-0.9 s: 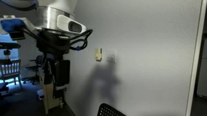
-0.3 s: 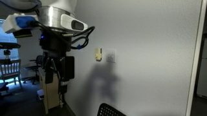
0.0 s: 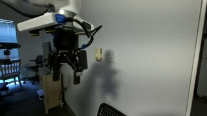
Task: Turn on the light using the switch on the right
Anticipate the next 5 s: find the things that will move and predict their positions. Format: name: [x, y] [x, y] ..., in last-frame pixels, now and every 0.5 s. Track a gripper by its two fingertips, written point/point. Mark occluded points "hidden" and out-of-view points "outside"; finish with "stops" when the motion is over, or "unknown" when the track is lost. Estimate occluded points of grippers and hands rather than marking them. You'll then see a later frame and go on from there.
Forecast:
gripper: [77, 84]/[58, 81] [94, 67]/[74, 70] [96, 55]/[79, 60] [94, 56]/[78, 61] [94, 59]/[83, 64] [95, 59]/[89, 64] [97, 60]/[91, 65] [103, 63]/[98, 69] [109, 60]/[106, 67] [109, 58]/[106, 66] [110, 59]/[107, 66]

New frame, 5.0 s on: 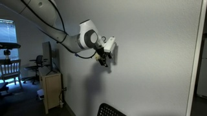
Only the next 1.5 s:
gripper: [110, 59]/[107, 66] [111, 58]/[108, 66] [111, 58]/[108, 65] [111, 48]/[108, 56]

